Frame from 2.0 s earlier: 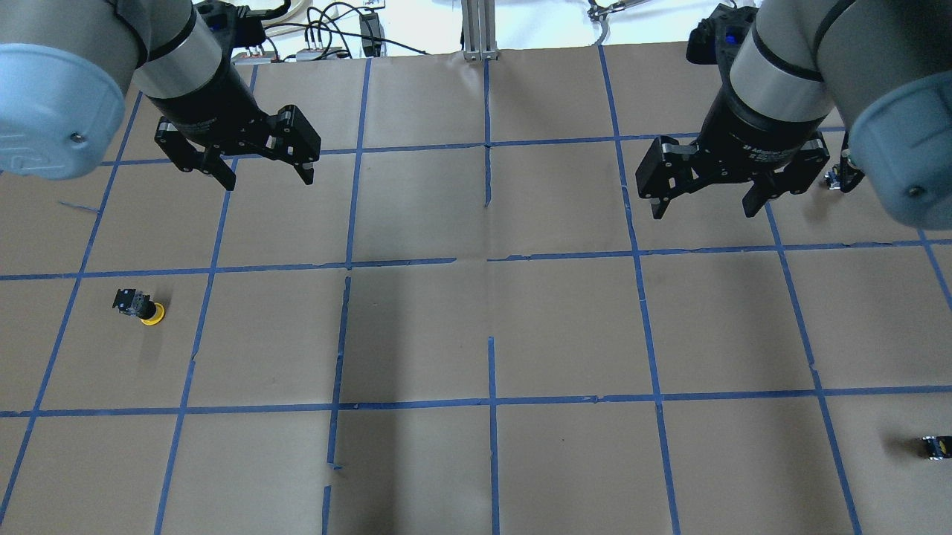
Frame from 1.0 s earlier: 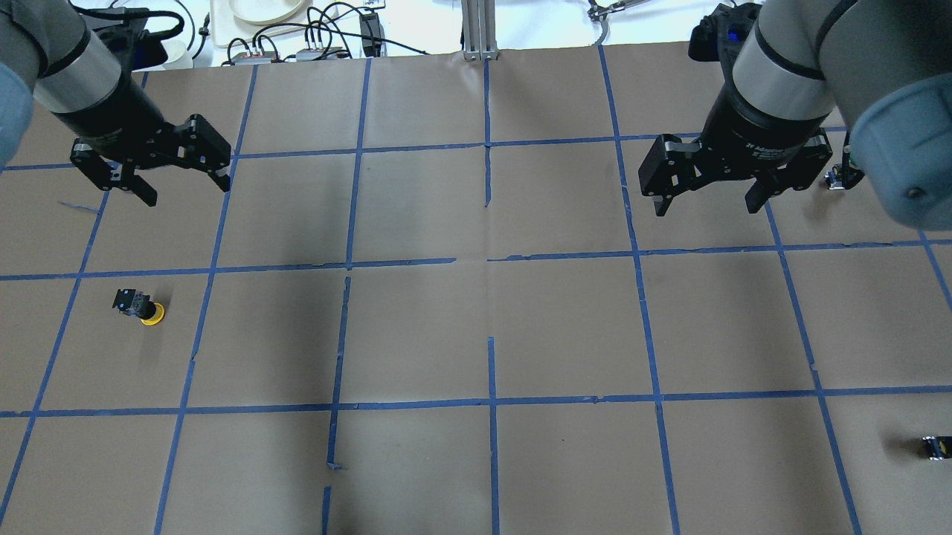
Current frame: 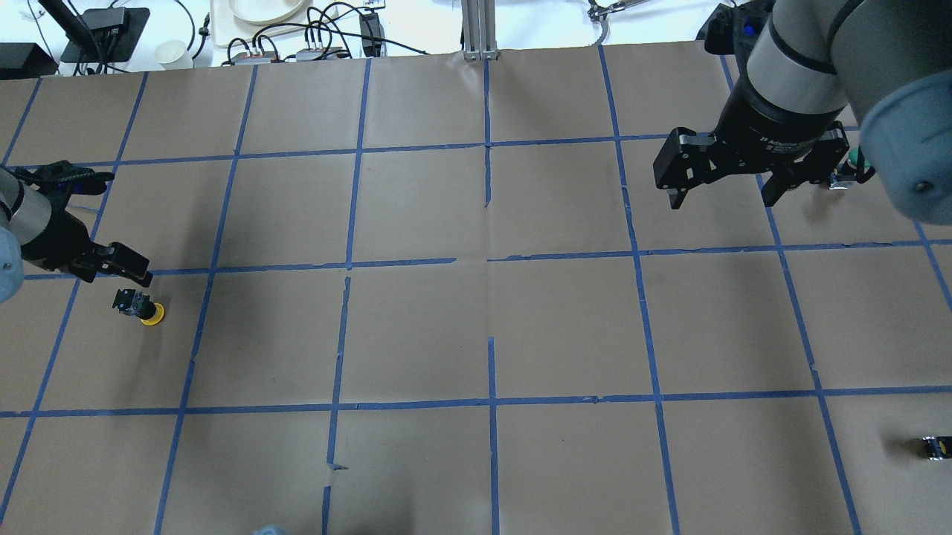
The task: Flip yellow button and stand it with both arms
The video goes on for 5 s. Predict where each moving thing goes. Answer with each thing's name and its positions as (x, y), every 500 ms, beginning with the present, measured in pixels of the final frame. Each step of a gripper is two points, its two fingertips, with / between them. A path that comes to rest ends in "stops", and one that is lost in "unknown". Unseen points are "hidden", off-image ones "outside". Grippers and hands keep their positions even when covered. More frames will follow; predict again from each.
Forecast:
yellow push button: (140, 308) (140, 308) (140, 308) (142, 305) (138, 295) (204, 269) (319, 225) (419, 180) (459, 149) (500, 125) (525, 115)
robot's left gripper: (95, 276)/(148, 280) (97, 295)/(147, 300) (106, 298)/(150, 302) (119, 300)/(144, 301) (120, 287)/(137, 288) (184, 265)/(197, 262) (312, 224)/(320, 215) (408, 187)/(410, 172) (445, 154)/(441, 137) (487, 140)/(479, 122) (510, 130)/(501, 113)
robot's right gripper: (678, 202)/(763, 200) (685, 201)/(770, 201) (687, 200)/(772, 201) (687, 200)/(772, 201) (688, 200)/(773, 201) (684, 198)/(768, 201) (650, 179)/(723, 218) (614, 140)/(659, 207) (606, 111)/(634, 185) (586, 82)/(608, 156) (565, 73)/(589, 149)

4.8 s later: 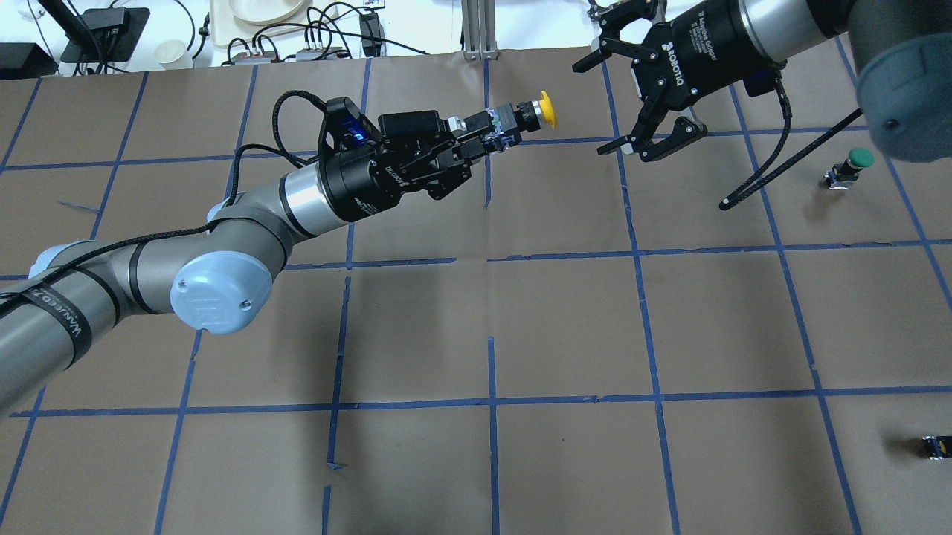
yellow push button: (519, 119) (531, 111) (534, 109) (535, 109) (536, 110) (536, 109) (535, 108) (532, 108) (549, 105) (627, 133) (726, 176)
robot's left gripper: (502, 136)/(494, 119) (513, 127)/(504, 111) (515, 127)/(505, 110) (516, 127)/(507, 111) (517, 128)/(507, 111) (517, 127)/(507, 111) (517, 126)/(507, 110) (516, 132)/(500, 104) (513, 133)/(489, 81) (500, 135)/(511, 76) (412, 140)/(458, 102)
robot's right gripper: (577, 74)/(599, 150) (560, 71)/(584, 148) (559, 52)/(581, 133) (552, 55)/(573, 135) (548, 60)/(569, 138) (546, 70)/(562, 131) (545, 85)/(555, 122) (543, 85)/(552, 122) (557, 79)/(566, 116) (635, 100)/(651, 132) (745, 161)/(772, 177)

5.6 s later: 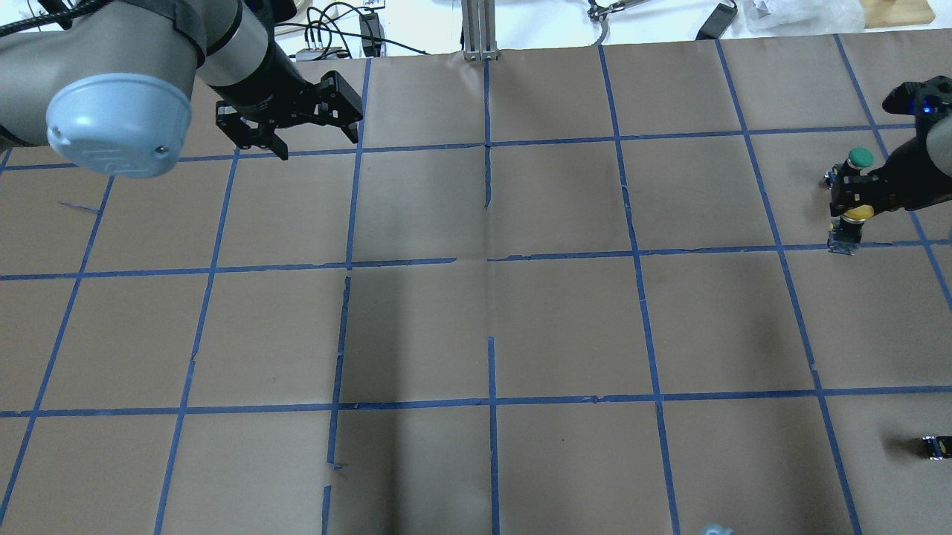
yellow push button: (848, 230) (888, 247) (887, 260) (885, 271) (885, 280) (886, 284) stops
robot's left gripper: (289, 153)/(352, 137) (251, 162)/(320, 153) (234, 173)/(308, 165) (228, 173)/(304, 164) stops
robot's right gripper: (838, 209)/(866, 211) (881, 227)/(909, 226) (886, 242)/(912, 241) (877, 253)/(901, 252) (883, 262)/(907, 262) (886, 265)/(910, 265) (884, 267)/(908, 268) (887, 267)/(916, 268) (883, 269)/(930, 272) (916, 246)/outside (881, 194)/(951, 206)

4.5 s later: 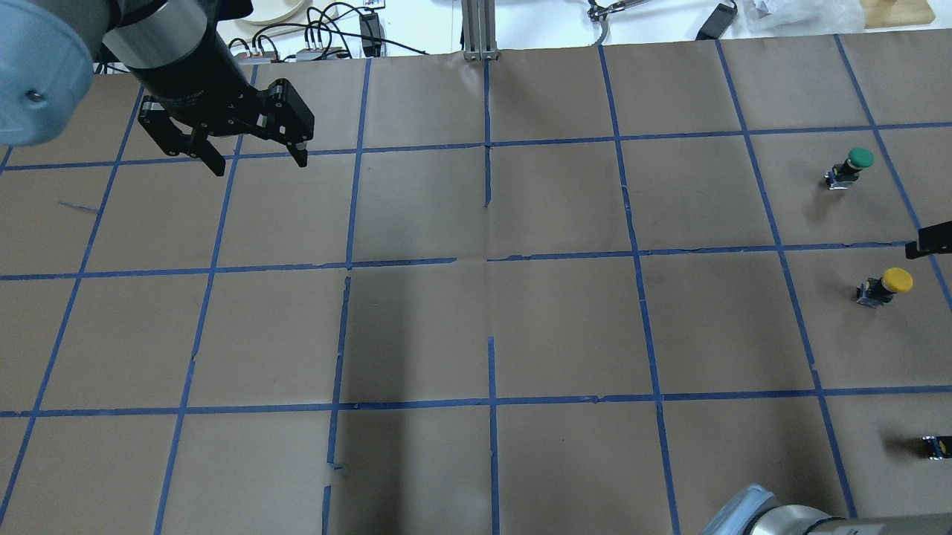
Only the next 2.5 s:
robot's right gripper: (915, 249)/outside (886, 199)/outside (769, 151)/(847, 164) (711, 176)/(798, 177) (698, 189)/(785, 189) (661, 194)/(744, 196)

